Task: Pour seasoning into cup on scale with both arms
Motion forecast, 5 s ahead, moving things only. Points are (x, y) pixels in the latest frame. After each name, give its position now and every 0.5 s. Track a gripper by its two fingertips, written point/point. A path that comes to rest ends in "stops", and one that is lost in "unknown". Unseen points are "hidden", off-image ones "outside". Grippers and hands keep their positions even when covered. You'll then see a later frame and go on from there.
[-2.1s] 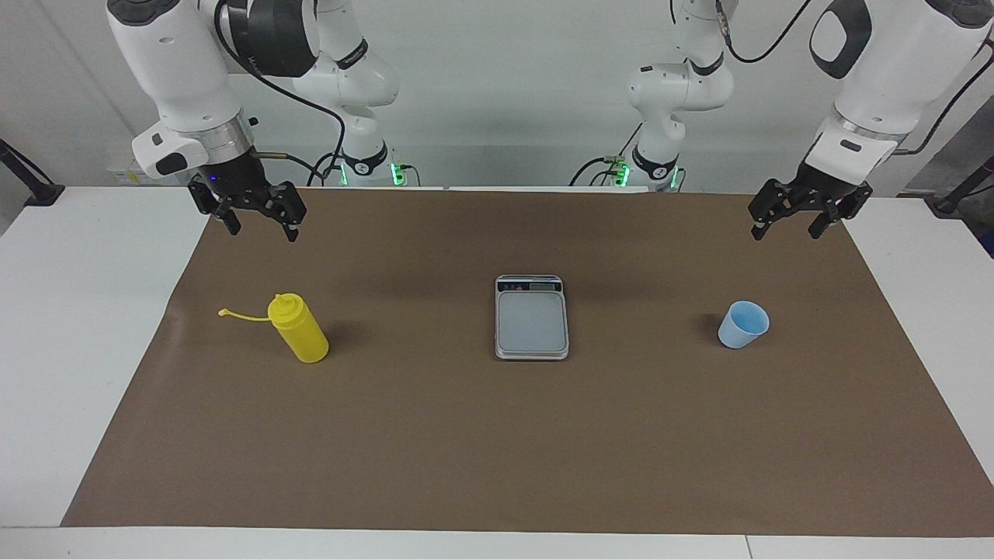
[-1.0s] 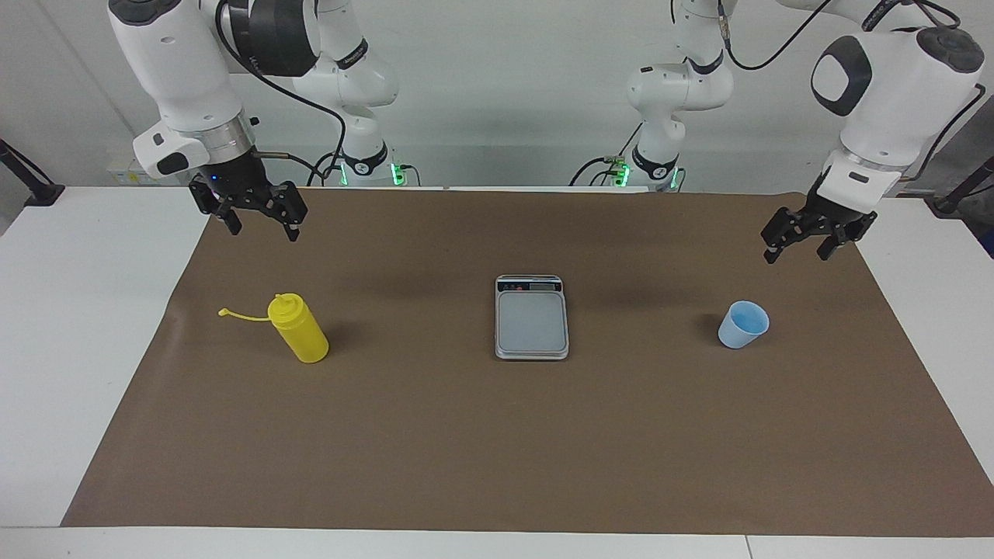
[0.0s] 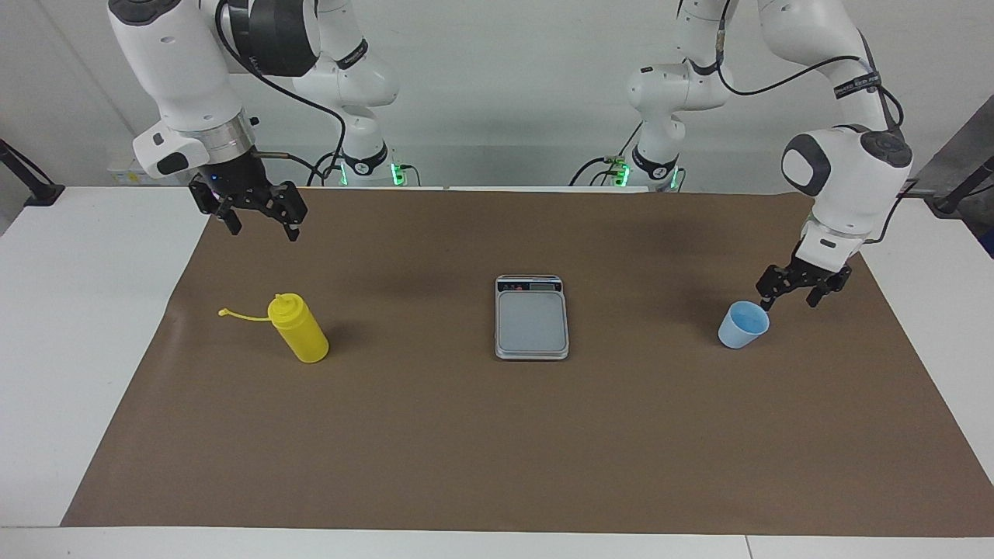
blue plastic cup: (742, 325) (742, 325) (742, 325) (742, 324) (742, 321) (734, 325) (683, 340) (634, 330) (599, 318) (575, 314) (562, 317)
robot's left gripper: (769, 303)/(813, 300) (756, 315)/(797, 310) (756, 317)/(788, 313) (760, 318)/(772, 316) (760, 318)/(763, 318) (744, 327)/(745, 327) (695, 336)/(697, 336) (649, 320)/(650, 319) (609, 308)/(610, 307) (585, 302)/(586, 301) (571, 305)/(572, 304)

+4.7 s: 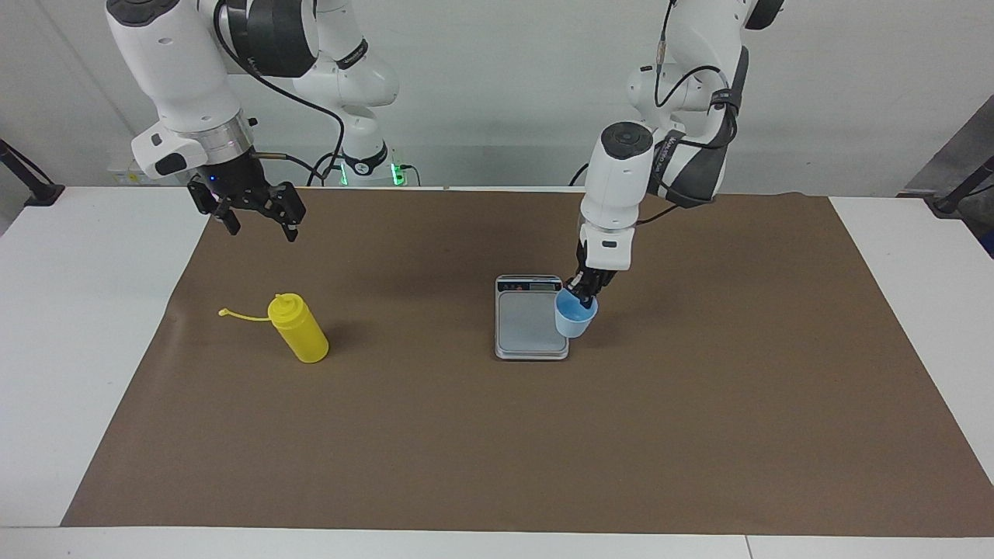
blue plastic cup: (575, 314) (555, 319) (547, 320) stops
robot's left gripper: (578, 301)/(580, 300) (568, 309)/(570, 308) (558, 308)/(559, 307) (556, 308)/(557, 307) (552, 312)/(561, 304) (552, 314)/(566, 303) (568, 308)/(585, 297) (624, 298)/(645, 288) (720, 286)/(745, 279) (796, 257)/(826, 254) (778, 267)/(814, 264)
robot's right gripper: (237, 230)/(290, 237) (237, 230)/(290, 237) (237, 231)/(290, 237) (236, 231)/(290, 237) (236, 231)/(290, 237) (236, 231)/(290, 237) (236, 231)/(290, 237) (235, 231)/(289, 237) (221, 242)/(274, 240) (217, 261)/(268, 247) (224, 285)/(271, 260)

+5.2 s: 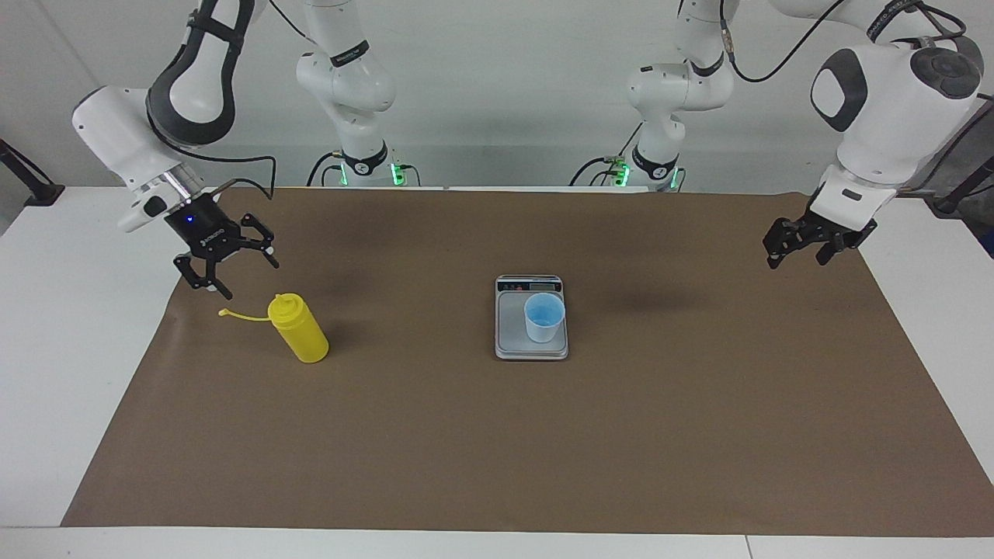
yellow squeeze bottle: (298, 328) (298, 328) (298, 328) (298, 328) (298, 328) (298, 328) (298, 329) (311, 328) (332, 320) (349, 316) (393, 306)
robot's left gripper: (777, 262)/(820, 258) (787, 238)/(840, 233) (789, 220)/(844, 215) (783, 225)/(837, 220) (784, 225)/(838, 220) (791, 227)/(845, 222) (783, 235)/(835, 232) (773, 240)/(825, 239) stops
robot's right gripper: (231, 295)/(275, 267) (248, 312)/(287, 282) (260, 328)/(298, 298) (282, 342)/(318, 312) (290, 348)/(325, 318) (292, 350)/(327, 320) (299, 349)/(323, 329) (313, 349)/(333, 331) (341, 339)/(360, 320) (370, 332)/(387, 313) (405, 325)/(418, 306)

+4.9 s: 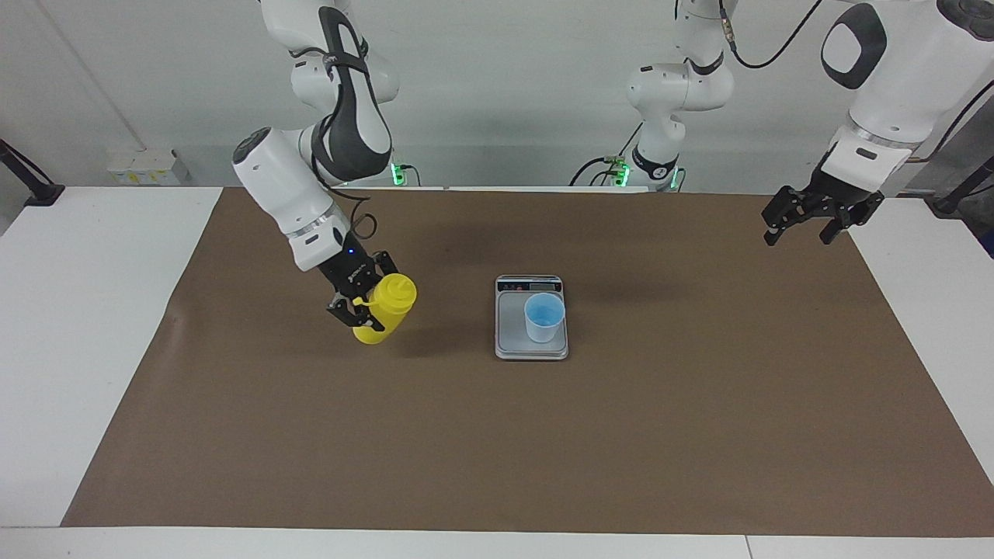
yellow squeeze bottle: (385, 307) (428, 298) (454, 300) (453, 306) (465, 309) (478, 309) stops
robot's right gripper: (400, 326)/(413, 307) (425, 317)/(437, 301) (443, 317)/(454, 303) (435, 327)/(443, 315) (461, 325)/(464, 316) (469, 324)/(470, 319) (470, 322)/(468, 320) (475, 315)/(471, 318) (471, 315)/(466, 319) stops

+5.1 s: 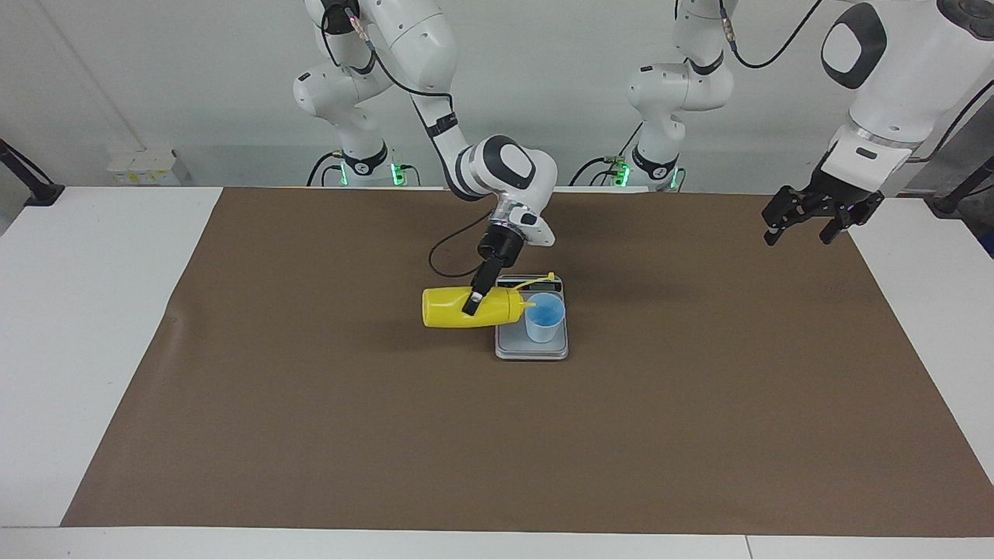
yellow squeeze bottle: (475, 306) (443, 321) (402, 338) (352, 351) (349, 353) (345, 353) (330, 354) (323, 356) (314, 357) (298, 359) (299, 358)
robot's right gripper: (468, 316)/(465, 320) (433, 335)/(441, 334) (389, 355)/(405, 351) (333, 368)/(355, 364) (332, 370)/(358, 365) (327, 370)/(355, 367) (319, 371)/(347, 369) (311, 371)/(339, 370) (305, 370)/(332, 368) (293, 376)/(321, 370) (294, 377)/(320, 367)

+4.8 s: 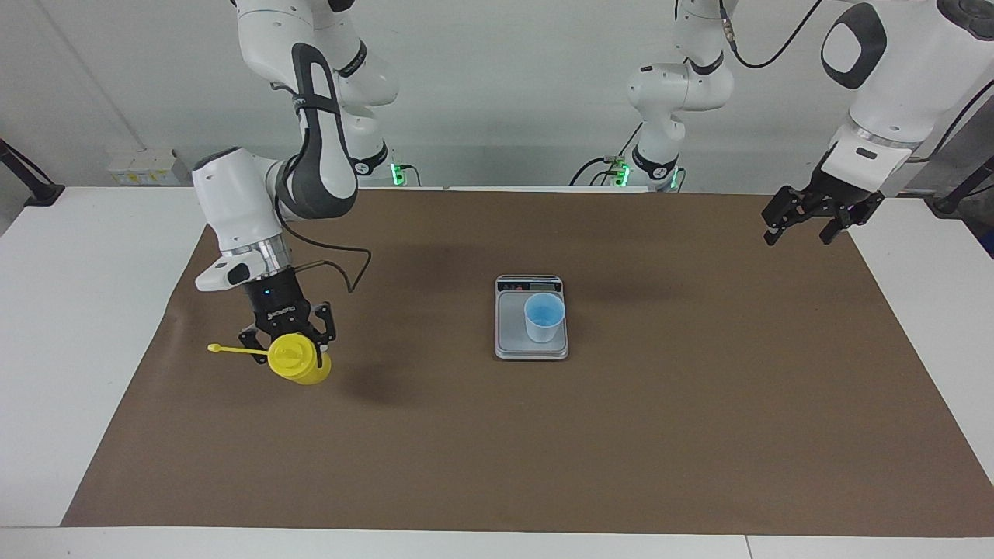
yellow squeeze bottle: (298, 359) (300, 357) (295, 352) (292, 347) stops
robot's right gripper: (293, 377)/(321, 368) (296, 375)/(321, 364) (290, 369)/(314, 358) (291, 364)/(313, 351) (273, 362)/(316, 339) (273, 352)/(316, 330) (267, 347)/(309, 327) (250, 341)/(294, 323) (224, 335)/(269, 318) (178, 334)/(230, 320) (139, 338)/(197, 323)

